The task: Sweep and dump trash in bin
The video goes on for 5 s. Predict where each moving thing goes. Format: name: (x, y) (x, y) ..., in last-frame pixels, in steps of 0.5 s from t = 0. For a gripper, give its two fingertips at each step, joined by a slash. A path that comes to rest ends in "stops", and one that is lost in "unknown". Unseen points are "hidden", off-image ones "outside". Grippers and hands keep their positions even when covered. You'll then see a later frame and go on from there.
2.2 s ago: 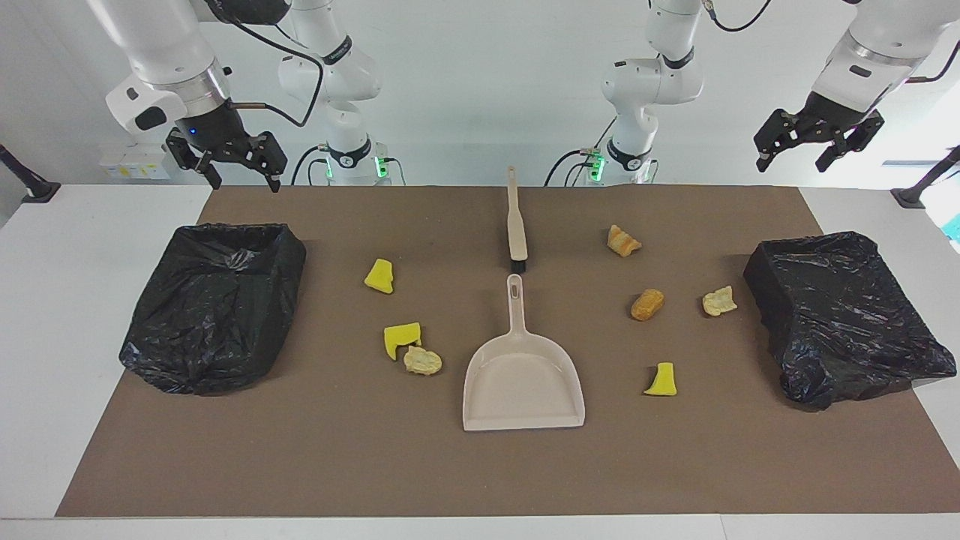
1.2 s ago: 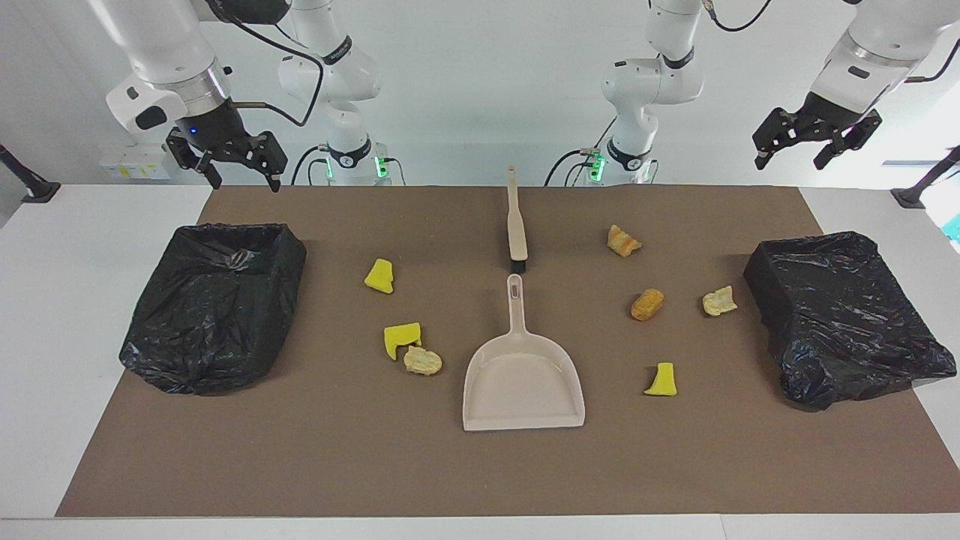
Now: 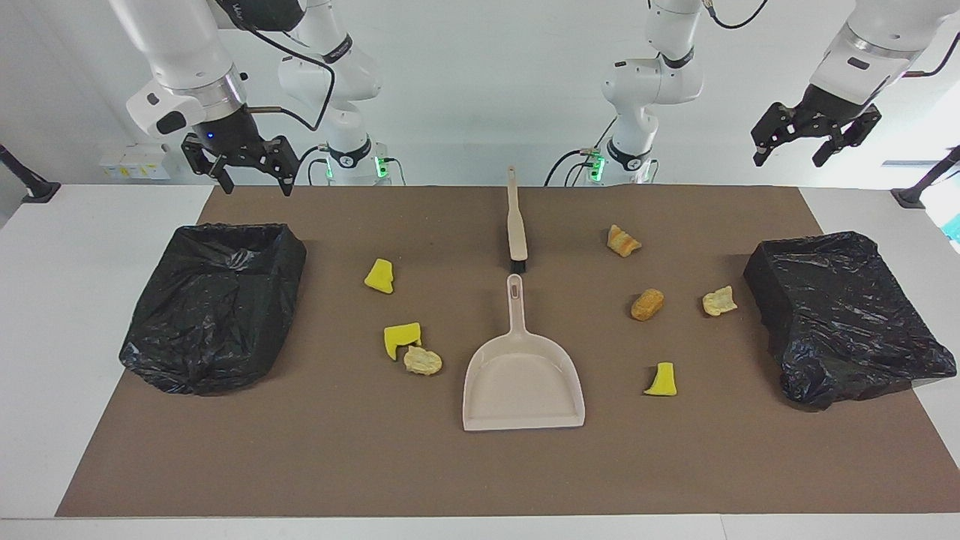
robot's left gripper: (762, 162)/(817, 161) (735, 164)/(789, 164) (668, 162)/(719, 163) (610, 155)/(657, 156) (561, 173)/(605, 173) (531, 180)/(572, 180) (519, 185)/(558, 186) (505, 190)/(542, 190) (495, 193)/(530, 192) (494, 194)/(528, 193) (503, 196)/(520, 196)
robot's right gripper: (232, 190)/(286, 192) (235, 190)/(289, 193) (258, 194)/(310, 193) (292, 216)/(345, 210) (338, 251)/(387, 242) (385, 291)/(432, 284) (441, 301)/(485, 297) (485, 315)/(528, 313) (495, 317)/(536, 314) (498, 318)/(526, 316) (501, 316)/(510, 315)

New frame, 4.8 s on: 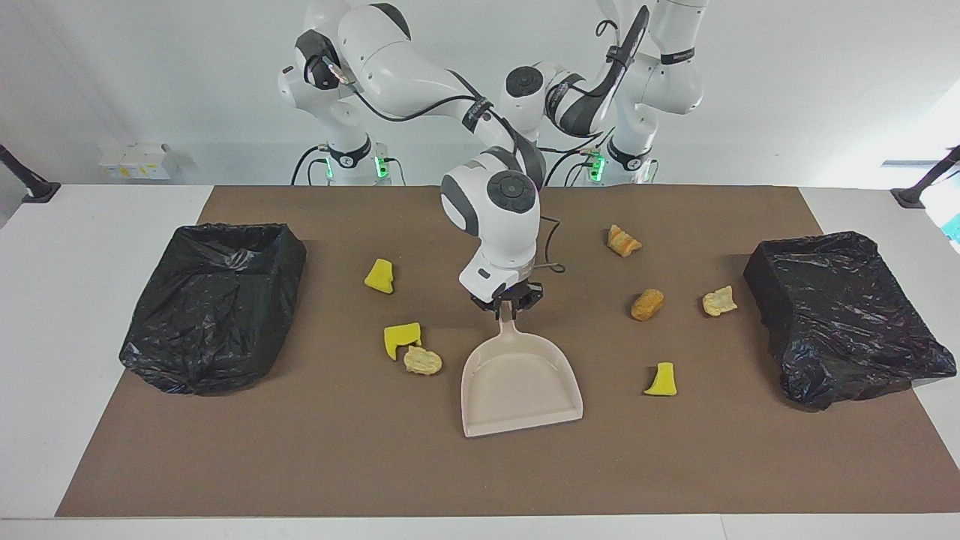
beige dustpan: (519, 375) (519, 375) (519, 373) (518, 369) (496, 353) (482, 313) (479, 301) (482, 300) (483, 300) stops
beige hand brush: hidden hidden hidden (602, 228) (670, 254) (723, 276) (750, 286) (753, 293) (728, 300) (677, 303) (646, 299)
golden brown bread roll: (646, 305) (646, 305) (646, 305) (646, 305) (646, 305) (646, 305) (646, 305) (646, 305) (646, 305) (629, 305) (613, 305)
pale bread chunk: (718, 301) (718, 301) (718, 301) (718, 301) (718, 301) (718, 301) (718, 301) (718, 301) (704, 298) (651, 295) (618, 287)
robot's left gripper: (496, 195)/(526, 194) (508, 196)/(517, 196) (522, 188)/(531, 186) (568, 192)/(577, 188) (634, 214)/(644, 211) (693, 238)/(704, 234) (726, 249)/(737, 246) (730, 259)/(741, 256) (713, 261)/(724, 260) (662, 263)/(673, 262) (617, 258)/(628, 256)
robot's right gripper: (496, 317)/(514, 317) (493, 314)/(519, 313) (494, 310)/(509, 309) (492, 303)/(506, 301) (437, 303)/(449, 295) (415, 293)/(421, 280) (417, 286)/(420, 274) (419, 292)/(421, 280) (421, 294)/(423, 283) stops

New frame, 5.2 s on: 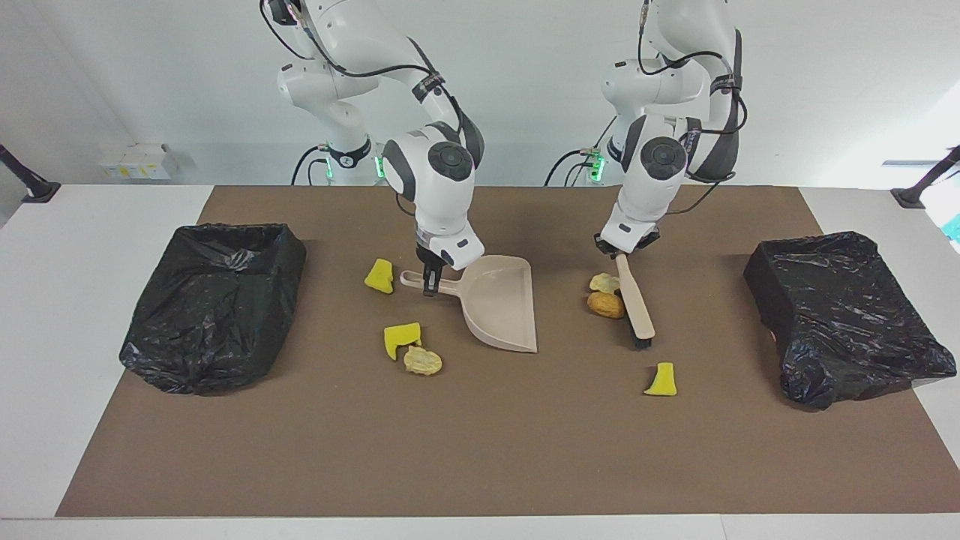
beige hand brush: (633, 297) (647, 280) (673, 248) (680, 221) (658, 211) (629, 211) (622, 219) (614, 229) (601, 248) (593, 264) (565, 267)
striped croissant piece: hidden hidden (622, 240) (622, 240) (622, 240) (622, 240) (619, 244) (611, 252) (598, 272) (586, 289) (554, 290)
golden brown bread roll: (606, 305) (606, 305) (606, 305) (606, 305) (606, 305) (606, 305) (606, 305) (606, 305) (608, 313) (603, 335) (598, 343)
pale bread chunk: (605, 283) (609, 283) (610, 285) (610, 285) (610, 285) (610, 285) (610, 285) (610, 286) (610, 293) (598, 313) (573, 323)
robot's left gripper: (613, 257)/(624, 256) (625, 245)/(636, 243) (651, 207)/(661, 203) (657, 184)/(666, 179) (629, 172)/(638, 166) (598, 180)/(606, 174) (590, 197)/(597, 191) (579, 206)/(586, 200) (568, 227)/(575, 222) (563, 243)/(570, 239) (548, 237)/(558, 235)

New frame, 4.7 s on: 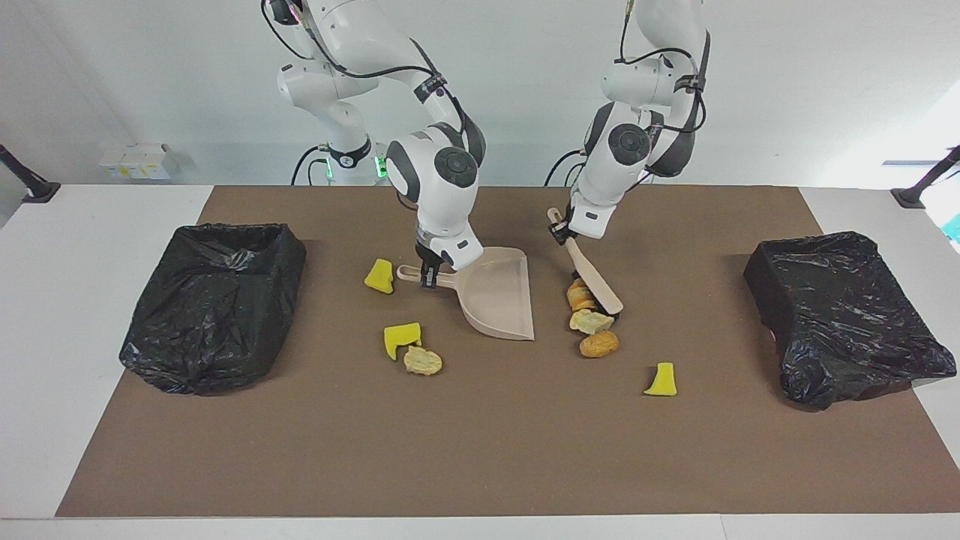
beige hand brush: (590, 270) (549, 266) (547, 268) (545, 270) (614, 307) (672, 350) (686, 367) (677, 364) (657, 354) (581, 316) (552, 300)
striped croissant piece: (581, 295) (537, 287) (512, 280) (487, 273) stops
golden brown bread roll: (598, 343) (598, 343) (598, 343) (598, 343) (598, 343) (598, 343) (598, 343) (598, 343) (590, 338) (553, 312) (543, 286)
pale bread chunk: (591, 321) (561, 324) (561, 324) (561, 324) (561, 324) (561, 324) (561, 324) (561, 324) (556, 320) (532, 302) (511, 280)
yellow sponge wedge: (662, 381) (662, 381) (662, 381) (662, 381) (662, 381) (662, 381) (661, 381) (658, 381) (638, 369) (560, 324) (523, 306)
robot's left gripper: (560, 244)/(569, 240) (535, 230)/(545, 230) (498, 209)/(508, 210) (538, 228)/(549, 230) (607, 261)/(619, 263) (679, 305)/(691, 308) (694, 323)/(706, 327) (676, 316)/(688, 321) (624, 291)/(633, 297) (561, 262)/(569, 269) (546, 252)/(554, 259)

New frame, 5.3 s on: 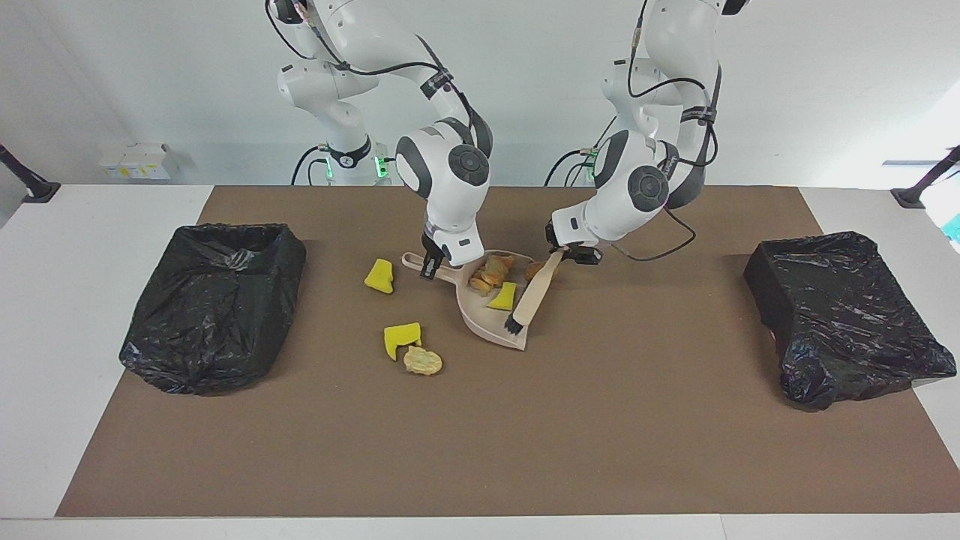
beige dustpan: (489, 295) (489, 295) (478, 290) (476, 282) (480, 278) (475, 282) (469, 283) (434, 276) (349, 276) (245, 282) (194, 282)
beige hand brush: (535, 291) (535, 291) (561, 279) (571, 249) (520, 247) (518, 246) (527, 245) (528, 212) (523, 195) stops
striped croissant piece: (483, 279) (483, 279) (469, 277) (463, 273) (464, 268) (458, 273) (453, 274) (419, 265) (337, 263) (237, 268) (187, 262)
golden brown bread roll: (537, 272) (537, 272) (537, 270) (528, 270) (497, 273) (485, 278) (479, 279) (445, 271) (363, 271) (261, 277) (211, 277)
pale bread chunk: (499, 268) (499, 268) (495, 270) (493, 263) (489, 256) (482, 257) (477, 258) (445, 247) (366, 245) (270, 250) (224, 250)
yellow sponge wedge: (502, 297) (502, 297) (495, 296) (491, 293) (477, 297) (470, 303) (465, 305) (429, 301) (340, 303) (231, 309) (177, 305)
robot's left gripper: (553, 253)/(561, 259) (563, 249)/(572, 255) (571, 221)/(581, 224) (570, 209)/(580, 209) (506, 211)/(515, 213) (503, 210)/(512, 212) (527, 200)/(536, 201) (522, 167)/(532, 167) (511, 164)/(520, 164) stops
robot's right gripper: (427, 279)/(431, 268) (417, 285)/(420, 274) (408, 291)/(408, 279) (411, 289)/(410, 277) (416, 285)/(415, 273) (414, 286)/(413, 274) (397, 292)/(396, 280) (360, 285)/(360, 272) (285, 286)/(286, 271) (160, 288)/(165, 274) (94, 267)/(102, 253)

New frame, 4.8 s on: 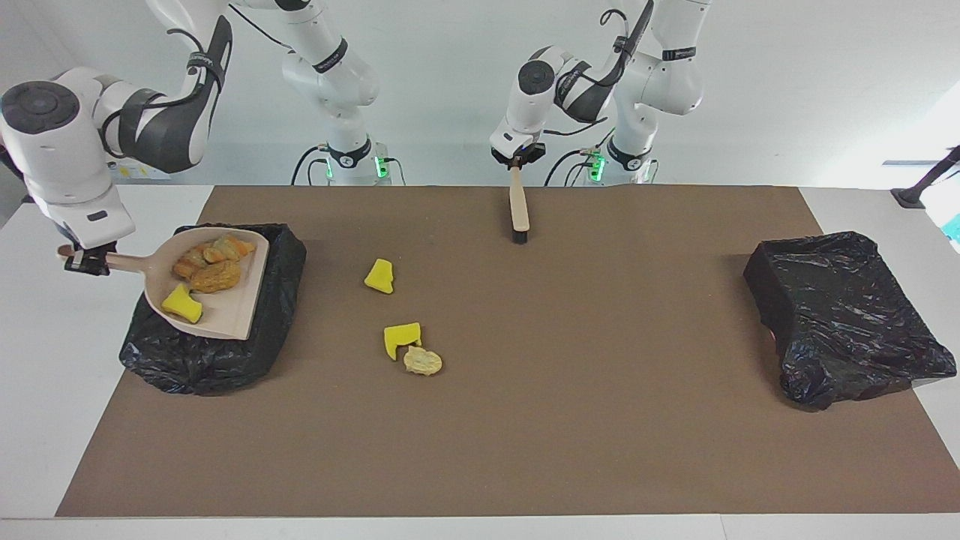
beige dustpan: (198, 280) (186, 285) (170, 269) (163, 268) (159, 261) (185, 251) (260, 262) (332, 285) (365, 308) (410, 329) (476, 350)
striped croissant piece: (189, 262) (182, 262) (223, 260) (240, 253) (237, 254) (228, 258) hidden (226, 258) stops
pale bread chunk: (226, 249) (219, 253) (257, 277) (258, 278) (258, 278) (258, 278) hidden (258, 278) stops
robot's left gripper: (507, 169)/(516, 168) (501, 170)/(525, 170) (514, 188)/(548, 187) (576, 197)/(618, 196) (603, 198)/(649, 197) (630, 200)/(677, 203) (673, 205)/(723, 207) (692, 211)/(745, 214) (700, 209)/(756, 212) stops
robot's right gripper: (107, 274)/(114, 260) (84, 247)/(95, 234) (83, 225)/(94, 213) (70, 220)/(80, 207) (52, 206)/(61, 193) (100, 209)/(110, 197) (190, 231)/(197, 219) (269, 249)/(278, 237) (319, 260)/(333, 253) (397, 267)/(412, 263) (473, 287)/(487, 286)

